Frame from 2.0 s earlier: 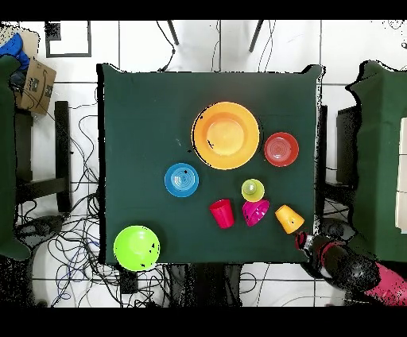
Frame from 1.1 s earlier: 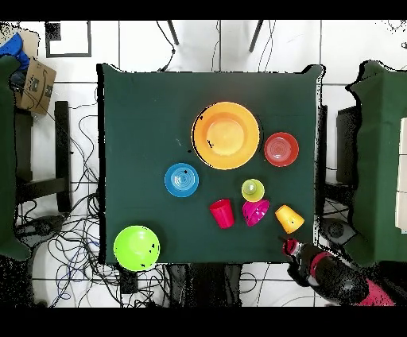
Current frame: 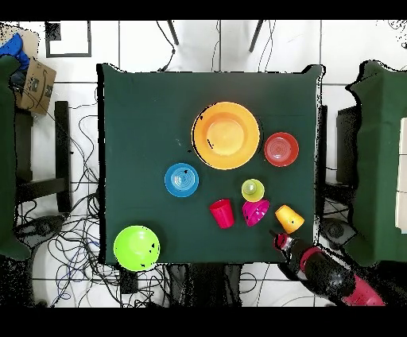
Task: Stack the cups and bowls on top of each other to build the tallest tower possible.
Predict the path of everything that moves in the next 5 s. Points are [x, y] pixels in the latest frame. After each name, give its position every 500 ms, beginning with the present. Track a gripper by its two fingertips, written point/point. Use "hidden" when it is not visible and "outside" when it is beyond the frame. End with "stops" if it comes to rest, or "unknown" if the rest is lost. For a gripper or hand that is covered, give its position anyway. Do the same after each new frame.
yellow-orange plastic cup: [290, 219] [290, 219] [290, 219] [290, 219] [289, 217] [288, 216] [288, 216] [294, 216] [301, 216] [301, 215] [303, 213]
gripper: [271, 231]/[280, 235] [282, 231]/[290, 235] [291, 230]/[300, 235] [292, 227]/[301, 232] [290, 227]/[299, 231] [285, 226]/[294, 231] [285, 226]/[294, 231] [287, 225]/[292, 228] [291, 222]/[291, 222] [291, 219]/[291, 219] [294, 217]/[294, 217]

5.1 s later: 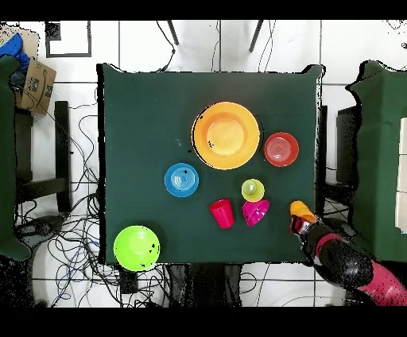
yellow-orange plastic cup: [303, 212] [307, 202] [303, 190] [294, 184] [279, 188] [261, 188] [251, 185] [243, 177] [242, 163] [235, 149] hidden
gripper: [295, 217]/[295, 217] [300, 204]/[300, 204] [295, 192]/[295, 192] [285, 186]/[285, 186] [270, 189]/[270, 189] [252, 189]/[252, 189] [240, 184]/[240, 184] [236, 176]/[236, 176] [239, 158]/[239, 158] [236, 144]/[236, 144] [227, 131]/[227, 131]

